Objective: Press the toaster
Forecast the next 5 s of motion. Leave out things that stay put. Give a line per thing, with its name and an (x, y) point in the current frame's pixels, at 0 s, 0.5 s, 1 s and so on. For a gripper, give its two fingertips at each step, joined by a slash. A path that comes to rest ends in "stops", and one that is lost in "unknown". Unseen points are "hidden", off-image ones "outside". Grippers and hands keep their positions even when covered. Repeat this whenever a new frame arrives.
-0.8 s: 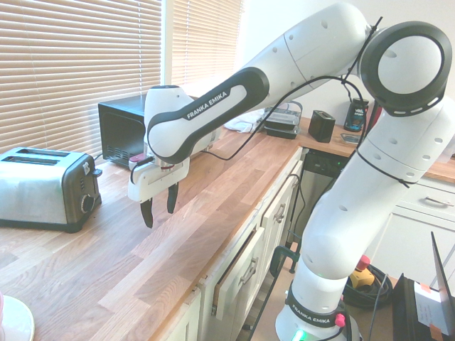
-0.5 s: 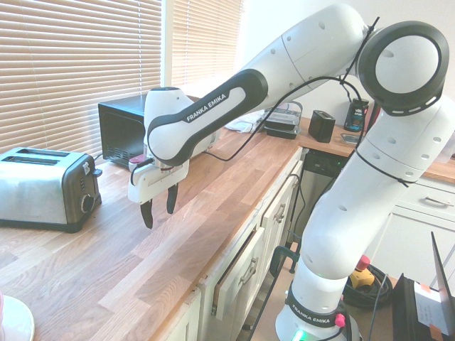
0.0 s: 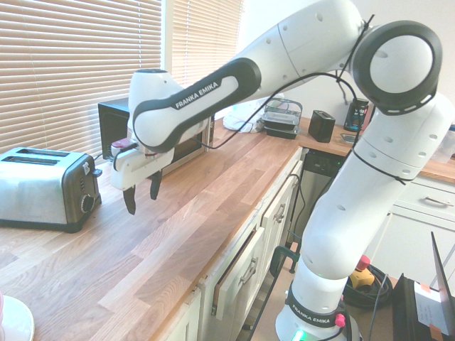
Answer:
black toaster lever: (97, 173) (97, 173) (97, 173) (97, 173) (97, 173) (97, 173) (97, 173) (97, 174) (97, 176) (98, 181) (98, 186)
robot gripper: (133, 215)/(154, 199) (98, 193)/(122, 180) (85, 176)/(110, 166) (87, 176)/(112, 166) (90, 173)/(110, 165) (94, 171)/(102, 165) (95, 173)/(101, 169) (96, 176)/(101, 173) (98, 179)/(101, 176) (100, 182)/(103, 180) (102, 186)/(104, 183)

